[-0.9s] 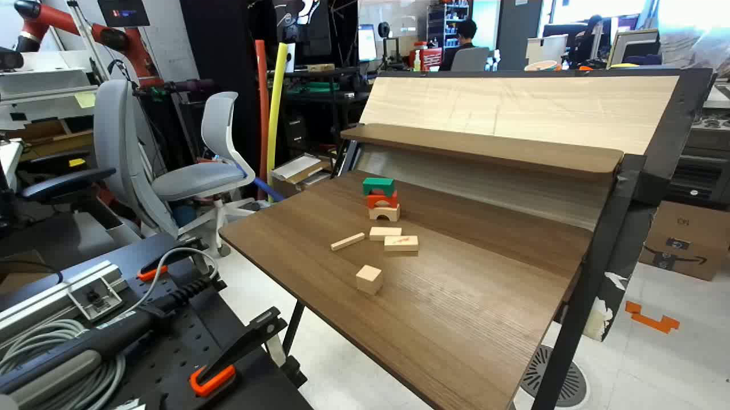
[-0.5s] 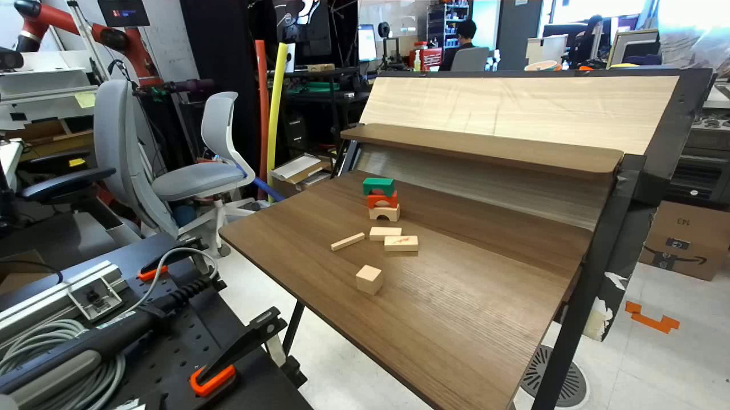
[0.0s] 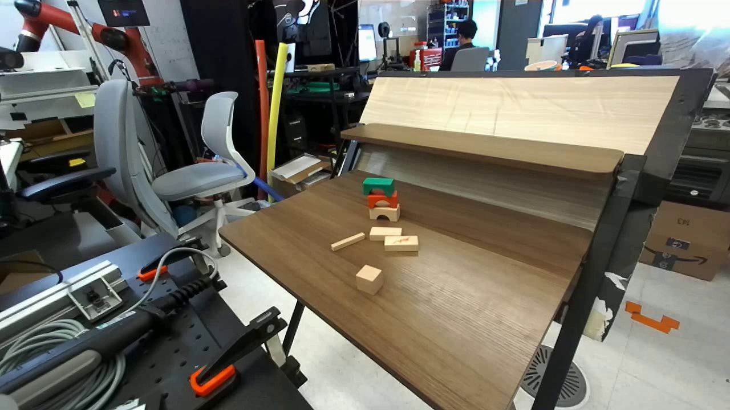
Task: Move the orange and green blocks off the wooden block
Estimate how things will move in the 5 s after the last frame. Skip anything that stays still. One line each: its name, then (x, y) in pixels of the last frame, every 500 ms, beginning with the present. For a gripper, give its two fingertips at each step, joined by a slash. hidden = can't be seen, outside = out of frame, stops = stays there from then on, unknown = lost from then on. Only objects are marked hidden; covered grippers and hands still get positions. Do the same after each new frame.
gripper: outside (204, 53)/(238, 46) (302, 99)/(335, 86) (351, 138)/(379, 124) (355, 137)/(384, 124) (338, 140)/(368, 133) (345, 149)/(373, 149) (352, 143)/(377, 142) (353, 141)/(378, 140) (358, 141)/(383, 135) (372, 163)/(395, 153)

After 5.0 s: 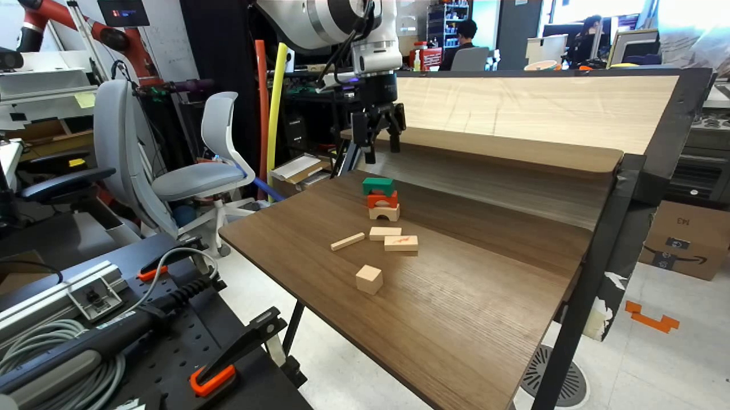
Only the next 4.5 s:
green arch block: (379, 186) (379, 186) (379, 186) (379, 186) (378, 186) (376, 183) (362, 179) (340, 184) (329, 191) (328, 192)
orange arch block: (382, 199) (382, 199) (382, 199) (382, 199) (382, 200) (379, 198) (364, 193) (342, 196) (332, 203) (332, 204)
gripper: (372, 163)/(395, 153) (379, 171)/(402, 161) (377, 184)/(398, 175) (376, 192)/(393, 181) (373, 199)/(384, 190) (372, 195)/(378, 190) (360, 188)/(365, 184) (334, 192)/(339, 188) (324, 202)/(333, 195) (320, 192)/(336, 181)

